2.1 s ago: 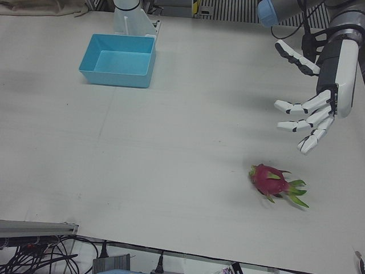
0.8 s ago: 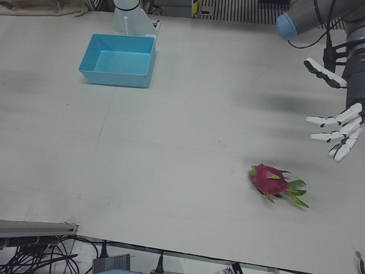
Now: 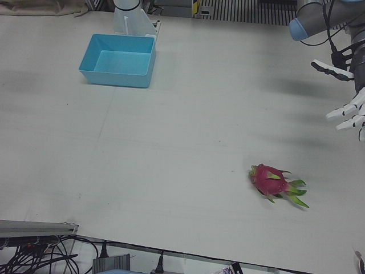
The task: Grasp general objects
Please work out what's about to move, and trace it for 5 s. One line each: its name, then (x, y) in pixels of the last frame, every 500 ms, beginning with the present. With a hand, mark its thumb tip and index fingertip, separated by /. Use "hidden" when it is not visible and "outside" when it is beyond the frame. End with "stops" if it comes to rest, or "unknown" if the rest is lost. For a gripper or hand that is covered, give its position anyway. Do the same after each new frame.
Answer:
five-fingered robot hand: (313, 62)/(327, 117) (286, 87)/(304, 146) (260, 113)/(281, 175) (250, 123)/(268, 180) (246, 131)/(262, 183) (243, 140)/(259, 191) (241, 148)/(259, 199) (243, 155)/(263, 202) (246, 161)/(266, 203) (249, 164)/(265, 203) (253, 168)/(264, 203)

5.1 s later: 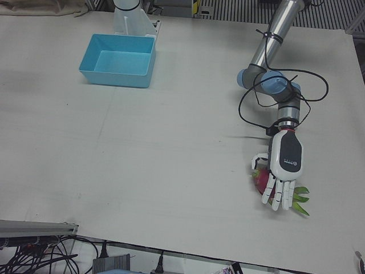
pink dragon fruit: (277, 187) (277, 187) (277, 186) (277, 186) (277, 186) (278, 187) (278, 186) (277, 185) (276, 184) (273, 181) (263, 175)
five-fingered robot hand: (253, 168)/(264, 203) (251, 168)/(263, 203) (248, 168)/(262, 204) (247, 166)/(262, 205) (247, 163)/(262, 205) (247, 159)/(263, 206) (245, 158)/(264, 206) (241, 160)/(262, 202) (239, 164)/(258, 194) (237, 166)/(253, 186) (233, 161)/(243, 178)

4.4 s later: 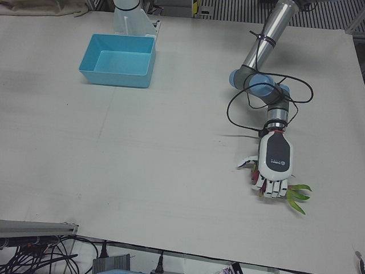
pink dragon fruit: (275, 182) (265, 176) (256, 171) (244, 160) (230, 141) (215, 123) (199, 102) (182, 81) (164, 61) (145, 42) (129, 26)
five-fingered robot hand: (238, 167)/(255, 188) (234, 162)/(245, 179) (229, 158)/(235, 171) (224, 147)/(225, 156) (217, 126)/(213, 134) (210, 106)/(202, 111) (196, 85)/(188, 88) (178, 64)/(173, 67) (158, 45)/(154, 48) (138, 27)/(134, 31) (120, 11)/(117, 16)

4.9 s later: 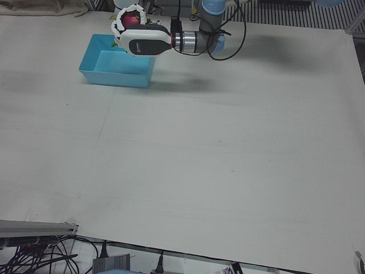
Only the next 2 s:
pink dragon fruit: (131, 27) (124, 23) (117, 18) (119, 30) (131, 58)
five-fingered robot hand: (121, 12)/(119, 17) (115, 7)/(111, 12) (109, 3)/(103, 8) (110, 0)/(90, 10) (120, 1)/(73, 18)

